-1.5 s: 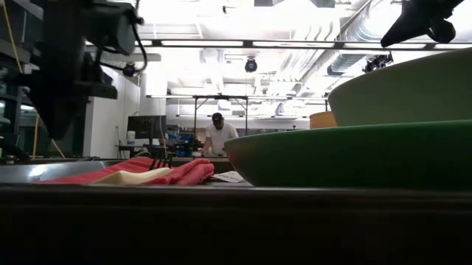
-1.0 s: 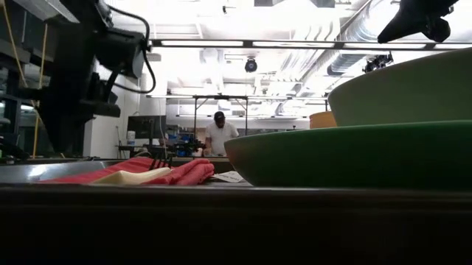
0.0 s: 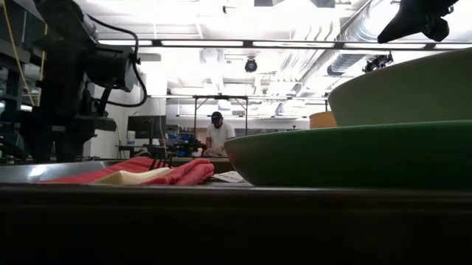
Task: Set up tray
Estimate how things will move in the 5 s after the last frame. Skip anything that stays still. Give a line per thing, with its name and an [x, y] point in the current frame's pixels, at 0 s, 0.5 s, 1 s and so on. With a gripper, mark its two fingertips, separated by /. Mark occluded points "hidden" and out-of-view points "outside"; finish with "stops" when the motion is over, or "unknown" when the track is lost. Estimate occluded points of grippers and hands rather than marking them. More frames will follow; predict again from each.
metal spoon with teal handle: hidden hidden hidden hidden hidden [108, 122] hidden hidden hidden hidden [109, 65]
robot's left gripper: [39, 175]/[61, 179] [44, 176]/[61, 179] [42, 180]/[55, 182] [46, 180]/[53, 182] [60, 177]/[60, 177] [122, 140]/[122, 140] [154, 57]/[154, 56] [105, 4]/[105, 4] outside [123, 16]/[123, 16] [141, 75]/[142, 75]
robot's right gripper: [377, 41]/[377, 41] [377, 41]/[377, 41] [377, 41]/[377, 41] [377, 41]/[377, 41] [377, 41]/[377, 41] [377, 41]/[377, 41] [377, 41]/[377, 41] [377, 41]/[377, 41] [379, 41]/[379, 41] [385, 39]/[385, 39] [393, 31]/[393, 31]

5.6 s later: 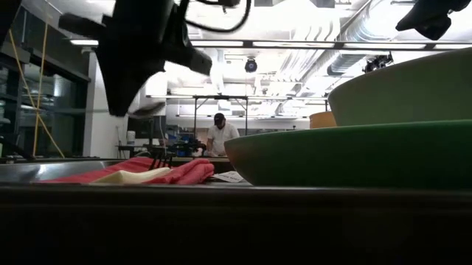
metal spoon with teal handle: [94, 111] [86, 142] [87, 144] [86, 164] [93, 166] [125, 171] [132, 171] [139, 171] stops
robot's left gripper: [119, 114]/[120, 114] [126, 144]/[127, 144] [125, 146]/[125, 146] [118, 165]/[119, 165] [126, 165]/[132, 167] [133, 167]/[144, 170] [133, 135]/[149, 140] [171, 125]/[183, 128] [200, 135]/[206, 136] [198, 138]/[199, 138] [200, 157]/[205, 159]

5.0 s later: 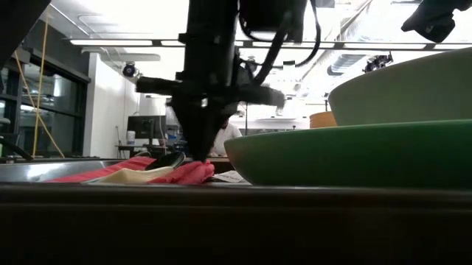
metal spoon with teal handle: [139, 171] [139, 171] [136, 171] [136, 171] [133, 171] [128, 171] [126, 172] [126, 172] [125, 172] [124, 172] [120, 172]
robot's left gripper: [200, 157]/[205, 159] [194, 161]/[195, 161] [180, 151]/[184, 153] [187, 152]/[191, 154] [187, 152]/[191, 154] [173, 152]/[177, 154] [148, 145]/[152, 147] [166, 156]/[170, 158] [155, 151]/[159, 153] [162, 158]/[165, 160] [147, 154]/[151, 156]

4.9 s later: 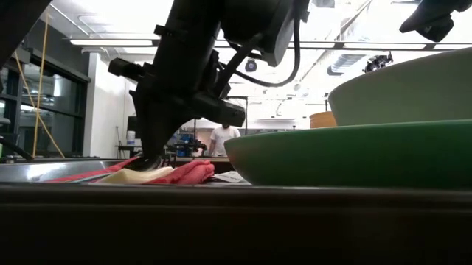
metal spoon with teal handle: [120, 172] [120, 172] [120, 172] [119, 172] [118, 172] [131, 169] [147, 166] [148, 166] [139, 168] [131, 169] [131, 169]
robot's left gripper: [149, 155]/[153, 157] [149, 156]/[153, 158] [145, 165]/[148, 168] [133, 161]/[136, 164] [134, 159]/[136, 162] [145, 168]/[148, 171] [136, 169]/[138, 172] [152, 138]/[156, 139] [147, 139]/[152, 141] [174, 66]/[178, 66] [141, 43]/[144, 43]
robot's right gripper: [400, 29]/[400, 29] [400, 29]/[400, 29] [400, 29]/[400, 29] [400, 30]/[400, 30] [400, 30]/[400, 30] [400, 30]/[400, 30] [400, 30]/[400, 30] [399, 31]/[399, 31] [398, 31]/[398, 31] [405, 28]/[405, 28] outside

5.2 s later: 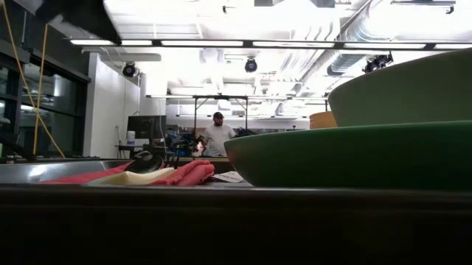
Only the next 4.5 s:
robot's left gripper: [124, 44]/[126, 43] [123, 66]/[122, 63] [153, 79]/[152, 77] [143, 111]/[143, 110] [141, 122]/[140, 121] [147, 98]/[147, 98] [148, 77]/[148, 78] [124, 28]/[124, 29] [111, 36]/[109, 37] [114, 55]/[113, 56]
robot's right gripper: outside outside [381, 11]/[381, 11] [376, 32]/[376, 32] [370, 25]/[370, 25] [370, 28]/[370, 28] [372, 22]/[372, 22] [380, 4]/[380, 4] [369, 28]/[369, 28] [369, 30]/[369, 30]

